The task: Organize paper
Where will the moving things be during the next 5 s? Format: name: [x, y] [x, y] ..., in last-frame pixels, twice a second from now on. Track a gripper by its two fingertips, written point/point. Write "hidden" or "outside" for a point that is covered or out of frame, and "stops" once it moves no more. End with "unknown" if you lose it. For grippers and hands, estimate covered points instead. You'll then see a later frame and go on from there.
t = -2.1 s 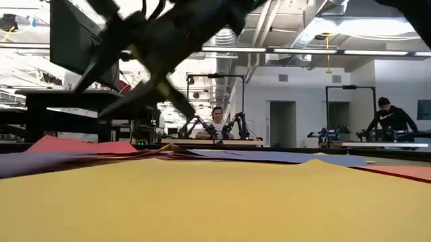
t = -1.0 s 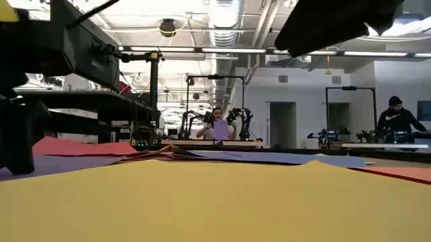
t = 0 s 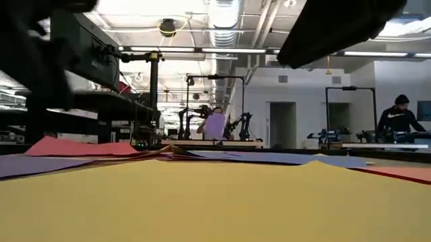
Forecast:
purple paper sheet: [259, 153] [259, 153] [259, 153] [259, 153] [259, 153] [264, 142] [269, 131] [266, 108] [259, 79] [250, 47] [248, 36]
left gripper: [62, 110]/[70, 108] [140, 122]/[146, 120] [158, 131]/[164, 130] [172, 129]/[178, 127] [187, 126]/[193, 125] [195, 122]/[200, 120] [204, 118]/[208, 115] [205, 95]/[209, 91] [200, 60]/[205, 54] [195, 48]/[199, 40] [209, 12]/[206, 10]
right gripper: [277, 61]/[292, 68] [298, 128]/[303, 131] [281, 100]/[285, 102] [285, 125]/[291, 127] [290, 151]/[297, 152] [290, 132]/[296, 132] [290, 114]/[294, 113] [287, 83]/[291, 82] [282, 42]/[286, 43] [281, 5]/[284, 6] [279, 0]/[283, 1]

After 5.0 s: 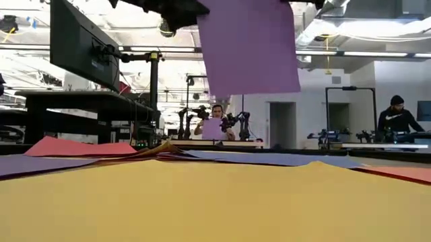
purple paper sheet: [248, 36] [235, 36] [246, 38] [210, 80] [181, 122] [182, 153] [182, 153] [182, 153] [186, 152] [192, 152] [193, 154]
left gripper: [209, 12]/[206, 10] [204, 1]/[201, 0] [197, 19]/[195, 16] [189, 21]/[189, 18] [180, 33]/[183, 29] [168, 81]/[172, 79] [147, 133]/[155, 132] [140, 144]/[152, 144] [148, 143]/[149, 144] [166, 144]/[147, 145] [176, 149]/[156, 148]
right gripper: [279, 0]/[283, 1] outside outside outside [282, 34]/[285, 40] [283, 64]/[288, 70] [287, 76]/[290, 85] [293, 84]/[294, 94] [292, 82]/[293, 92] stops

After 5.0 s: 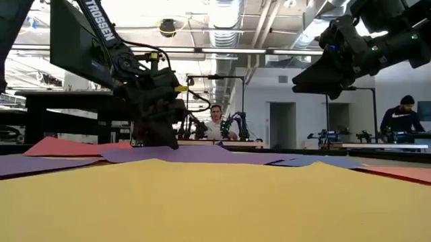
purple paper sheet: [193, 154] [193, 144] [171, 116] [171, 139] [174, 158] [187, 157] [193, 155] [196, 151] [199, 148] [186, 122] [173, 95]
left gripper: [176, 149]/[156, 148] [175, 139]/[170, 137] [166, 79]/[162, 77] [160, 105]/[155, 102] [159, 130]/[154, 127] [178, 152]/[178, 149] [185, 160]/[188, 158] [184, 159]/[188, 157] [183, 159]/[188, 157] outside outside
right gripper: [292, 81]/[293, 91] [292, 81]/[293, 91] [294, 83]/[294, 93] [287, 93]/[290, 102] [278, 106]/[284, 115] [261, 136]/[271, 141] [251, 144]/[260, 147] [245, 138]/[252, 139] [238, 131]/[244, 130] [219, 93]/[224, 93] [200, 55]/[204, 55]

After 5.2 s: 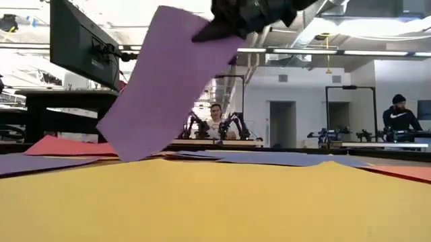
purple paper sheet: [168, 85] [99, 51] [26, 36] [30, 52] [37, 116] [15, 117] [7, 131] [24, 151] [24, 165] stops
right gripper: [192, 40]/[197, 40] [175, 0]/[180, 0] outside [67, 22]/[71, 24] [59, 91]/[63, 95] [24, 91]/[27, 97] [16, 99]/[19, 104] [38, 124]/[42, 129] [86, 75]/[101, 83] [100, 72]/[111, 83] [115, 70]/[122, 83]

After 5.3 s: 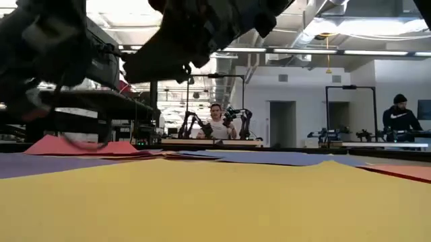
purple paper sheet: [24, 165] [24, 165] [24, 165] [29, 159] [34, 153] [35, 160] [37, 167] stops
right gripper: [123, 68]/[128, 83] [81, 101]/[93, 117] [73, 153]/[89, 158] [85, 162]/[101, 164] [97, 159]/[111, 162] [95, 157]/[110, 160] [93, 154]/[110, 158] [86, 162]/[103, 165] [68, 166]/[83, 170] [45, 162]/[69, 166] [32, 149]/[54, 153]

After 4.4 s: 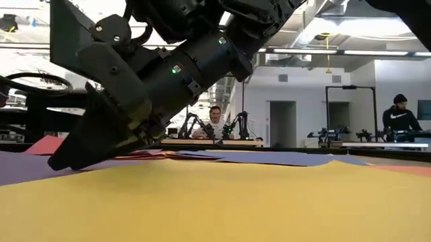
right gripper: [49, 165]/[74, 169] [26, 151]/[48, 155] [54, 142]/[74, 146] [53, 164]/[65, 169] [38, 171]/[49, 177] [67, 169]/[75, 173] [97, 137]/[104, 140] [121, 153]/[130, 155] [130, 159]/[140, 161] [131, 159]/[140, 161] [136, 159]/[142, 161]

